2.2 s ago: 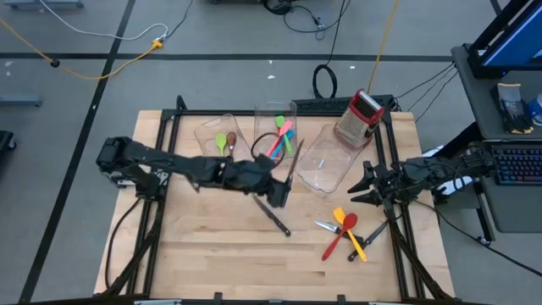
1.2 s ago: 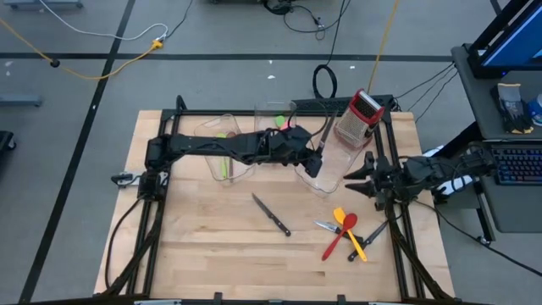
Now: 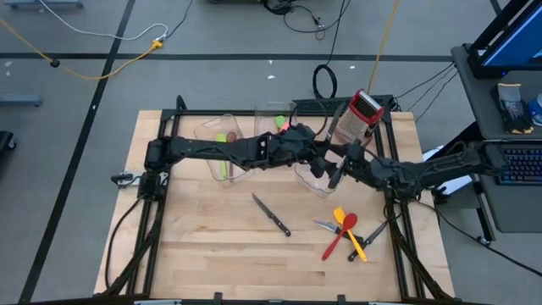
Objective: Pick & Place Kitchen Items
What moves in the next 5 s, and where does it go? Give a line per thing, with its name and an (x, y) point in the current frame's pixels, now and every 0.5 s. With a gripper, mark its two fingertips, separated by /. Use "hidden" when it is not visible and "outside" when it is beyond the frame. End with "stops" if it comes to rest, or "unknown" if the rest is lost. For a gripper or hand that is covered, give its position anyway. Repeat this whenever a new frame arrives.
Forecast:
black-handled knife with broad blade: (331, 132) (332, 132) (329, 136) (330, 137) (332, 133) (330, 136) (327, 140) (325, 141) (329, 137) (332, 138) (332, 151)
robot's left gripper: (326, 142)/(328, 145) (328, 145)/(330, 148) (328, 147)/(330, 150) (322, 146)/(329, 156) (297, 130)/(307, 143) (272, 125)/(284, 137) (263, 135)/(274, 146) (259, 138)/(270, 149) (242, 135)/(254, 145) (228, 143)/(240, 151) (228, 139)/(239, 148)
robot's right gripper: (317, 156)/(325, 145) (316, 156)/(321, 148) (317, 154)/(320, 151) (318, 153)/(320, 150) (322, 148)/(325, 146) (321, 157)/(323, 157) (321, 163)/(324, 163) (320, 160)/(322, 157) (331, 153)/(334, 149) (331, 159)/(334, 158) (328, 175)/(331, 176)

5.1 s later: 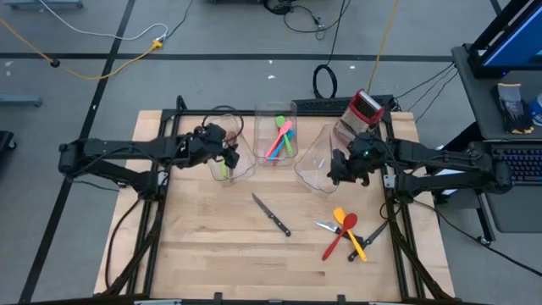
black-handled knife with broad blade: (332, 154) (331, 159) (326, 163) (326, 165) stops
robot's left gripper: (227, 136)/(238, 145) (237, 133)/(245, 145) (239, 137)/(245, 148) (239, 136)/(245, 148) (239, 137)/(245, 149) (241, 141)/(246, 153) (243, 149)/(248, 160) (245, 171)/(252, 180) (255, 191)/(263, 200) (263, 214)/(275, 217) (267, 211)/(280, 210)
robot's right gripper: (328, 176)/(331, 178) (321, 176)/(324, 179) (315, 173)/(319, 177) (315, 174)/(319, 178) (313, 172)/(320, 177) (319, 169)/(321, 171) (326, 168)/(326, 168) (335, 177)/(335, 177) (348, 179)/(348, 179) (355, 179)/(355, 179) (356, 179)/(356, 179)

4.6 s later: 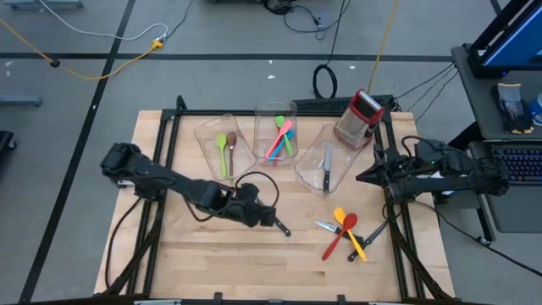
black-handled knife with narrow blade: (271, 215) (271, 215) (271, 215) (271, 215) (271, 215) (273, 214) (271, 216) (270, 215) (288, 202) (306, 188) (319, 180)
robot's left gripper: (262, 215)/(275, 217) (268, 215)/(282, 213) (275, 228)/(287, 221) (274, 225)/(286, 216) (268, 236)/(280, 227) (265, 237)/(273, 232) (268, 233)/(269, 233) (271, 233)/(273, 232) (296, 224)/(297, 223) (318, 207)/(319, 206) (324, 206)/(325, 206)
robot's right gripper: (355, 179)/(355, 179) (357, 179)/(357, 179) (367, 180)/(367, 180) (369, 185)/(369, 185) (369, 186)/(369, 186) (369, 186)/(369, 186) (369, 186)/(369, 186) (369, 186)/(369, 186) (369, 186)/(369, 186) (355, 187)/(355, 186) (338, 193)/(333, 185)

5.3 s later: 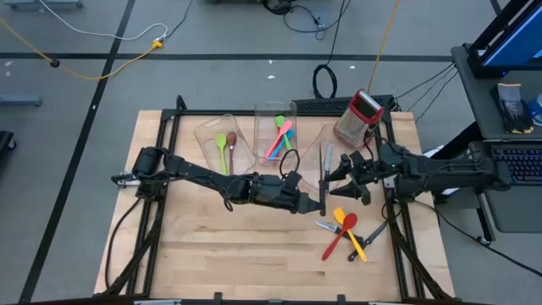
black-handled knife with narrow blade: (322, 180) (323, 177) (322, 175) (322, 172) (322, 170) (323, 161) (327, 157) (331, 154) (326, 155) (324, 158) (322, 160)
robot's left gripper: (324, 206)/(325, 206) (325, 203)/(325, 204) (325, 200)/(325, 200) (324, 198)/(325, 198) (321, 197)/(326, 200) (310, 204)/(317, 212) (298, 180)/(307, 191) (292, 165)/(301, 177) (285, 164)/(295, 176) stops
robot's right gripper: (330, 192)/(325, 181) (322, 191)/(316, 181) (316, 188)/(313, 182) (315, 184)/(314, 183) (315, 185)/(314, 184) (313, 170)/(314, 169) (324, 158)/(326, 158) (323, 163)/(325, 163) (319, 163)/(322, 163) (322, 167)/(324, 168) (321, 169)/(324, 169)

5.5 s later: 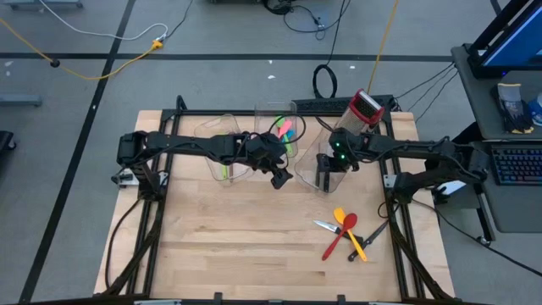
robot's left gripper: (284, 162)/(292, 175) (284, 163)/(292, 176) (284, 164)/(292, 177) (287, 176)/(294, 191) (295, 184)/(304, 198) (297, 191)/(308, 202) (303, 202)/(314, 211) (315, 215)/(328, 225) (326, 228)/(339, 239) (329, 235)/(342, 245) (332, 237)/(345, 246)
robot's right gripper: (320, 171)/(325, 171) (320, 169)/(324, 170) (324, 163)/(324, 163) (330, 168)/(330, 168) (343, 175)/(343, 175) (361, 179)/(361, 179) (357, 166)/(357, 166) (364, 166)/(364, 166) (356, 173)/(356, 173) (347, 177)/(347, 177) (343, 179)/(343, 179)

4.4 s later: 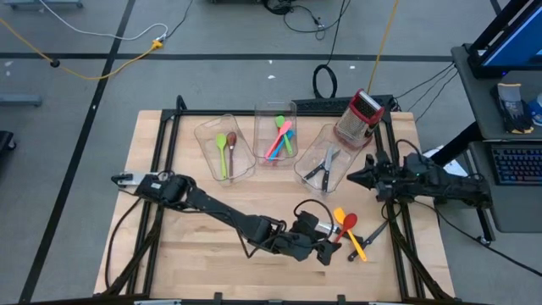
robot's left gripper: (328, 235)/(342, 245) (331, 235)/(344, 245) (331, 240)/(344, 249) (331, 240)/(344, 249) (276, 223)/(293, 233) (256, 211)/(272, 223) (253, 206)/(267, 218) (250, 205)/(262, 214) (247, 205)/(259, 214) (252, 211)/(262, 221) (252, 213)/(262, 222)
robot's right gripper: (347, 177)/(347, 177) (343, 179)/(343, 179) (344, 178)/(344, 178) (345, 181)/(345, 181) (354, 187)/(354, 187) (345, 198)/(345, 198) (352, 215)/(352, 215) (346, 231)/(346, 231) (337, 242)/(335, 238) (339, 247)/(333, 241) (341, 242)/(335, 237)

